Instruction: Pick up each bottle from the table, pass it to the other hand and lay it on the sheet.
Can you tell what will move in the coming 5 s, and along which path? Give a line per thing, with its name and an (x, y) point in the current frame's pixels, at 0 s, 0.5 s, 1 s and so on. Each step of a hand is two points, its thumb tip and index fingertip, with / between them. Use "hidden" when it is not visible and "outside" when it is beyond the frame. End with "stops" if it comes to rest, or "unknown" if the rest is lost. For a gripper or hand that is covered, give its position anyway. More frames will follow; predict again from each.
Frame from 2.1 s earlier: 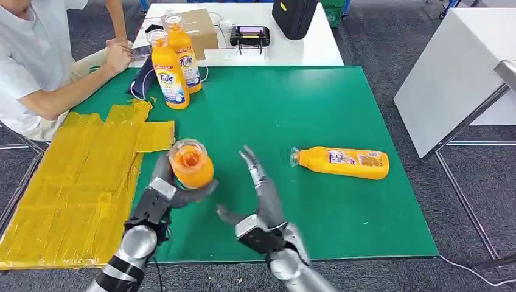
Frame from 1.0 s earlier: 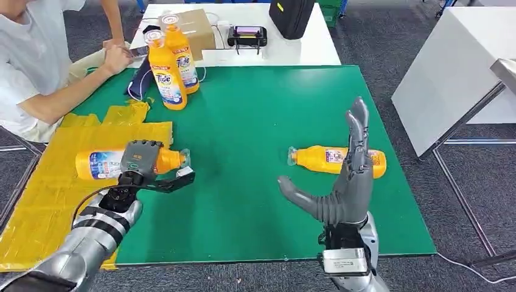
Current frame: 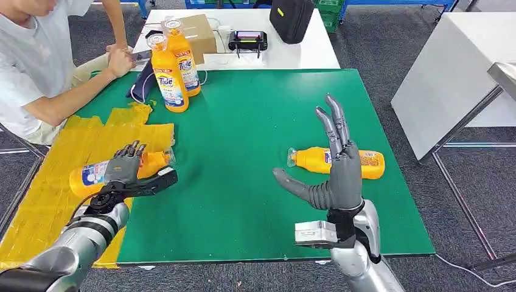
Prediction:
orange detergent bottle: (119, 172) (119, 172) (119, 173) (119, 173) (121, 175) (135, 181) (178, 201) (208, 217) (190, 187) (141, 133) (134, 94)
orange detergent bottle: (341, 161) (341, 161) (341, 161) (341, 160) (343, 160) (349, 162) (357, 167) (357, 168) (348, 160) (333, 148) (261, 162)
left robot hand: (155, 177)/(143, 145) (163, 170)/(130, 136) (171, 164)/(118, 126) (176, 171)/(120, 124) (181, 177)/(128, 123) (189, 176)/(140, 122) (198, 175)/(156, 124) (199, 176)/(158, 128) (201, 183)/(160, 133) (204, 195)/(164, 139) (214, 200)/(178, 138)
right robot hand: (275, 171)/(318, 109) (291, 166)/(319, 112) (308, 161)/(321, 115) (317, 164)/(325, 126) (326, 168)/(334, 137) (340, 172)/(349, 150) (352, 178)/(363, 159) (353, 178)/(363, 160) (335, 173)/(354, 157) (307, 163)/(340, 151) (251, 187)/(276, 161)
human hand on the left: (129, 50)/(135, 58) (126, 49)/(126, 49) (124, 47)/(117, 40) (129, 97)/(112, 106) (133, 140)/(110, 162) (132, 149)/(117, 170) (159, 156)/(164, 167) (187, 160)/(204, 167) (166, 133)/(184, 141) (121, 89)/(134, 97) (117, 60)/(130, 66)
human hand on the right: (107, 48)/(123, 56) (108, 48)/(123, 58) (109, 49)/(122, 59) (107, 46)/(121, 63) (107, 44)/(120, 66) (108, 45)/(121, 68) (110, 48)/(124, 69) (105, 46)/(120, 66) (103, 43)/(118, 64) (105, 42)/(120, 63) (105, 42)/(121, 59)

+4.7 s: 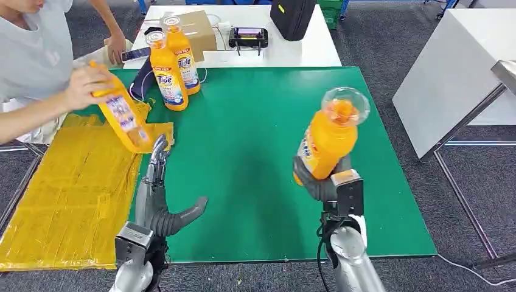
orange detergent bottle: (121, 111) (143, 82) stops
orange detergent bottle: (327, 143) (216, 175) (198, 190) (198, 191) (198, 191) (198, 191) (206, 193) (206, 194) (206, 194) (205, 193) (183, 175)
left robot hand: (205, 199)/(166, 142) (219, 200)/(185, 136) (215, 198)/(184, 141) (216, 199)/(184, 142) (216, 199)/(185, 143) (216, 199)/(185, 143) (222, 207)/(213, 158) (222, 210)/(214, 172) (222, 210)/(214, 172) (220, 205)/(213, 169) (200, 185)/(188, 154)
right robot hand: (296, 160)/(335, 149) (221, 205)/(236, 169) (212, 211)/(212, 179) (212, 212)/(212, 180) (212, 212)/(212, 180) (212, 212)/(212, 180) (219, 216)/(218, 176) (220, 217)/(220, 178) (220, 217)/(220, 178) (210, 221)/(214, 169) (234, 205)/(272, 142)
human hand on the left: (102, 71)/(114, 79) (127, 52)/(140, 56) (110, 44)/(115, 51) (117, 46)/(123, 55) stops

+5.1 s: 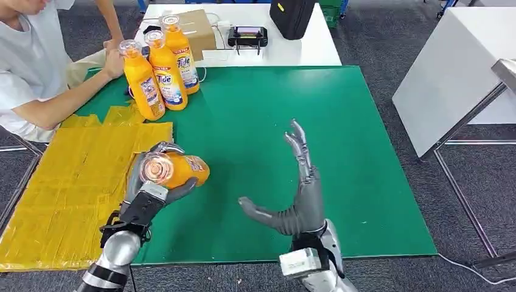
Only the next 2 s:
orange detergent bottle: (177, 170) (129, 131) (120, 158) (115, 167) (113, 171)
left robot hand: (195, 180)/(181, 150) (161, 149)/(167, 122) (155, 167)/(157, 146) (150, 174)/(152, 154) (148, 177)/(148, 156)
right robot hand: (240, 201)/(286, 136) (281, 196)/(360, 123) (284, 189)/(366, 112) (285, 186)/(365, 108) (285, 183)/(364, 106)

